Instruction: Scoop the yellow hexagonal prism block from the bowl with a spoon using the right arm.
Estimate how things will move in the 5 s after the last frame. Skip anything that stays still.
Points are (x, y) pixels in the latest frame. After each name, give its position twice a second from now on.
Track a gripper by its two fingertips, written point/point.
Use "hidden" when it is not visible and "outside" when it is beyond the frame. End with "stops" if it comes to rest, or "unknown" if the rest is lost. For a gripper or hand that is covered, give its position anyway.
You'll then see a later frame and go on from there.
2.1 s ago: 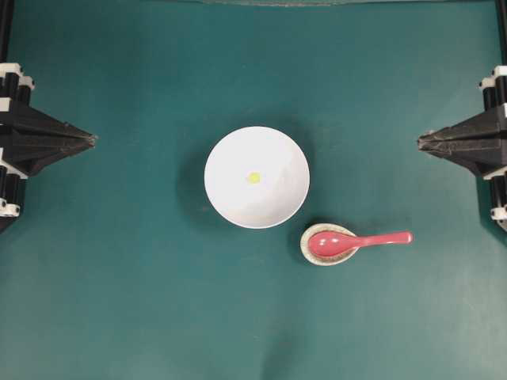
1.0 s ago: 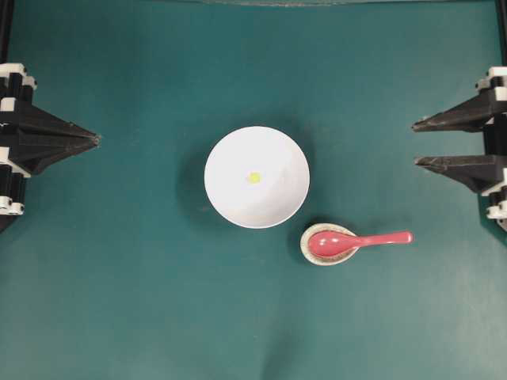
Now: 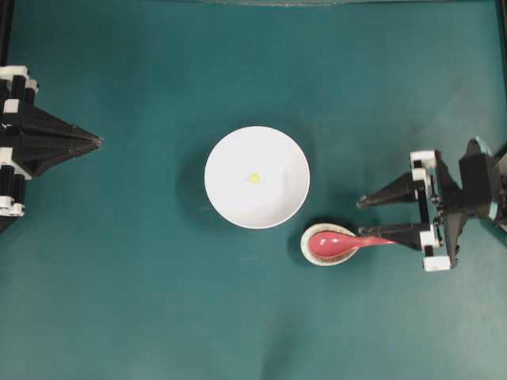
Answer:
red ceramic spoon: (355, 241) (355, 241) (355, 241) (355, 241) (354, 243) (356, 225) (339, 195) (308, 175) (295, 172) (295, 172) (288, 175)
robot's right gripper: (368, 240)/(363, 193) (370, 254)/(366, 209) (372, 261)/(368, 217) (373, 264)/(368, 221) (372, 256)/(369, 228) (377, 240)/(374, 211) (358, 210)/(358, 181) (322, 183)/(325, 156) (306, 180)/(309, 153) (306, 182)/(309, 156) (294, 183)/(297, 157)

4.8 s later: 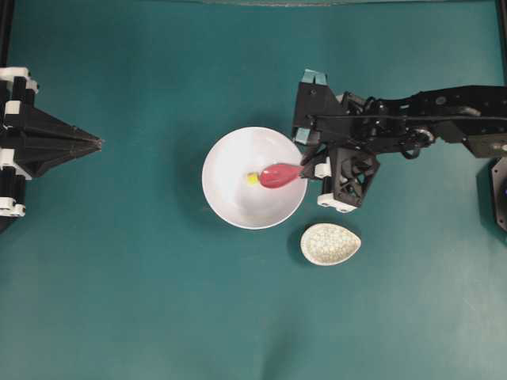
red ceramic spoon: (292, 173) (280, 178) (272, 181) (269, 184) (266, 178) (265, 176) (260, 180) (247, 179) (239, 182) (236, 184) (234, 185)
white bowl: (254, 178) (243, 181) (235, 182) stops
yellow hexagonal block: (252, 179) (241, 181) (234, 183) (234, 183) (234, 183) (234, 183) (231, 183) (219, 181) (208, 183) (202, 183) (206, 184)
robot's right gripper: (302, 182)/(306, 157) (284, 188)/(287, 162) (288, 190)/(290, 163) (284, 192)/(286, 165) (275, 182)/(279, 155) (276, 183)/(280, 157) (267, 190)/(271, 163) (251, 187)/(256, 160) (247, 190)/(251, 164) (245, 193)/(249, 167) (246, 197)/(250, 171)

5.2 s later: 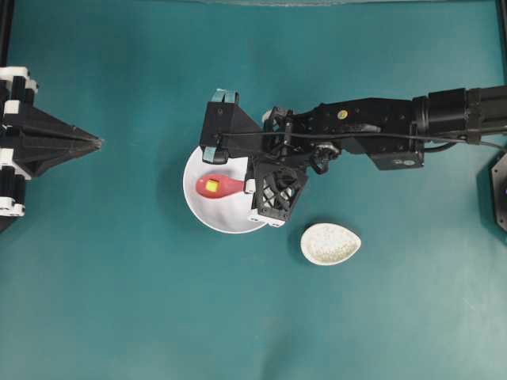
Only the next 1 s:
red ceramic spoon: (234, 186) (236, 186) (241, 178)

